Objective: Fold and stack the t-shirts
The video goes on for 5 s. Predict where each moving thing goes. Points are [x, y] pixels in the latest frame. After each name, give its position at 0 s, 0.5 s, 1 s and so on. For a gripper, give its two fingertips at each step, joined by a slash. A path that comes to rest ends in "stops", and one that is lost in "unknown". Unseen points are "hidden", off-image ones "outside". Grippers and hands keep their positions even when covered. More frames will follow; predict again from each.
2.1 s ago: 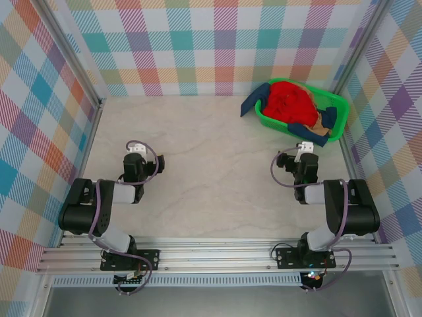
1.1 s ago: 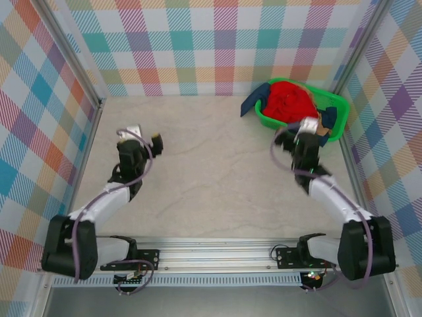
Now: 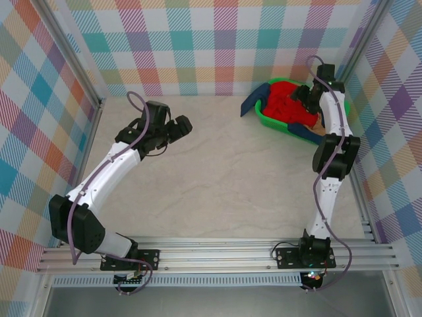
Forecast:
red t-shirt with bear print: [289, 104] [289, 104] [284, 72] [210, 133] [195, 135] [195, 148] [190, 168] [189, 174] [189, 174] [189, 174] [181, 155]
robot's left gripper: [169, 136]/[187, 126] [168, 139]/[185, 130] [161, 142]/[178, 132] [136, 145]/[155, 133] [125, 154]/[142, 142] [134, 158]/[150, 145] [136, 183]/[152, 168] [155, 178]/[167, 164] [184, 144]/[200, 135] [193, 174]/[200, 174] [144, 143]/[145, 143]
robot's right gripper: [294, 99]/[305, 108] [306, 100]/[306, 100] [295, 16]/[296, 16] [206, 66]/[206, 66] [194, 89]/[194, 89] [178, 133]/[178, 133] [195, 187]/[203, 184] [204, 135]/[213, 137] [222, 144]/[231, 148] [224, 149]/[224, 149] [238, 104]/[238, 104]

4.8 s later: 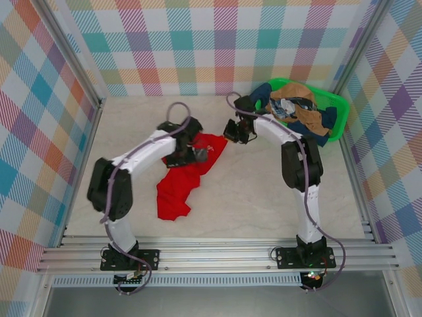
red t-shirt with bear print: [188, 169] [175, 139] [184, 131] [180, 89] [179, 129] [181, 158] [181, 158] [181, 158] [181, 158] [191, 163] [191, 143]
robot's left gripper: [180, 164]/[180, 164] [135, 138]/[135, 138] [150, 138]/[150, 138] [138, 61]/[138, 60] [138, 175]/[149, 166] [145, 132]/[156, 124] [135, 114]/[143, 106] [142, 113]/[149, 108] [147, 113]/[150, 111] [149, 119]/[150, 119] [147, 97]/[147, 97]
robot's right gripper: [227, 138]/[228, 138] [246, 91]/[246, 91] [252, 96]/[252, 96] [260, 20]/[260, 20] [249, 147]/[249, 147] [259, 167]/[259, 168] [259, 166]/[259, 166] [260, 166]/[260, 166] [261, 165]/[261, 165] [274, 160]/[274, 160] [281, 144]/[281, 144]

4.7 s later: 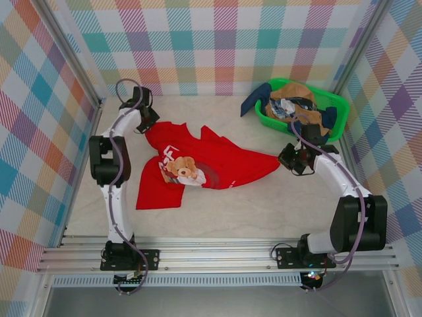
red t-shirt with bear print: [196, 165] [189, 132] [183, 98] [181, 112] [185, 114] [133, 50] [168, 128] [173, 160] [175, 161] [179, 162] [179, 162]
robot's left gripper: [150, 124]/[150, 124] [139, 79]/[139, 79] [54, 8]/[54, 8] outside [81, 34]/[81, 34] [15, 6]/[15, 6] [135, 196]/[135, 196] [145, 209]/[145, 209] [151, 191]/[153, 187] [142, 136]/[145, 130] [131, 123]/[131, 122]
robot's right gripper: [280, 161]/[280, 161] [283, 115]/[283, 115] [297, 63]/[297, 63] [296, 52]/[296, 52] [253, 44]/[253, 44] [270, 25]/[270, 25] [249, 150]/[249, 150] [255, 168]/[255, 168] [262, 175]/[263, 176] [263, 155]/[269, 158] [236, 142]/[240, 145]

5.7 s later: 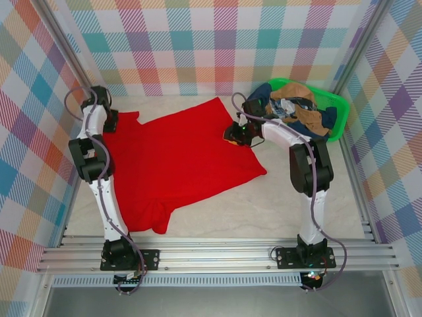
red t-shirt with bear print: [171, 163] [171, 163] [179, 158] [183, 151] stops
robot's left gripper: [113, 129]/[114, 125] [139, 130]/[140, 127] [159, 114]/[159, 112] [159, 109]/[162, 99] [153, 169]/[161, 162] [142, 202]/[155, 192] [149, 179]/[161, 172] [156, 187]/[162, 185] [143, 195]/[143, 195] [123, 222]/[123, 222] [122, 221]/[122, 221]
robot's right gripper: [225, 138]/[229, 141] [229, 148]/[233, 150] [240, 151]/[245, 153] [241, 141]/[247, 145] [247, 155]/[254, 159] [248, 165]/[255, 169] [249, 168]/[256, 172] [250, 167]/[256, 171] [252, 167]/[259, 171] [273, 180]/[277, 185] [271, 178]/[273, 183]

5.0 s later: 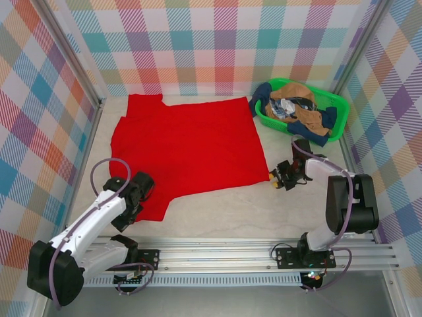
red t-shirt with bear print: [182, 152] [182, 152] [182, 152] [185, 156] [189, 161] [189, 161] [189, 161] [187, 151] stops
robot's left gripper: [122, 221]/[122, 221] [122, 219]/[122, 219] [123, 216]/[123, 216] [118, 206]/[118, 206] [129, 227]/[129, 227] [126, 206]/[134, 198] [137, 198]/[139, 197] [133, 163]/[134, 162] [110, 198]/[117, 190] [117, 205]/[122, 198] [121, 196]/[121, 195]
robot's right gripper: [271, 178]/[273, 182] [266, 172]/[268, 177] [264, 176]/[264, 176] [274, 167]/[274, 167] [280, 190]/[280, 190] [278, 173]/[284, 178] [254, 172]/[258, 175] [246, 173]/[251, 176] [253, 176]/[259, 180] [252, 186]/[258, 190] [261, 189]/[267, 194]

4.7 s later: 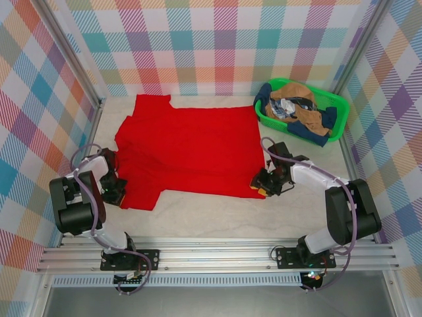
red t-shirt with bear print: [186, 152] [185, 154] [184, 157] [184, 157] [186, 156] [187, 151] [188, 147] [189, 145] [189, 143] stops
robot's left gripper: [120, 204]/[120, 203] [122, 200]/[122, 200] [118, 211]/[119, 211] [121, 218]/[121, 218] [127, 192]/[127, 192] [129, 154]/[129, 154] [129, 142]/[129, 142] [127, 137]/[128, 137] [126, 136]/[126, 136] [124, 131]/[124, 131] [125, 130]/[125, 130]
robot's right gripper: [253, 187]/[259, 191] [262, 193]/[268, 198] [265, 197]/[267, 200] [270, 195]/[270, 195] [270, 186]/[270, 186] [266, 165]/[266, 165] [269, 162]/[269, 162] [267, 155]/[267, 155] [265, 149]/[265, 149] [264, 147]/[264, 147] [262, 145]/[262, 145]

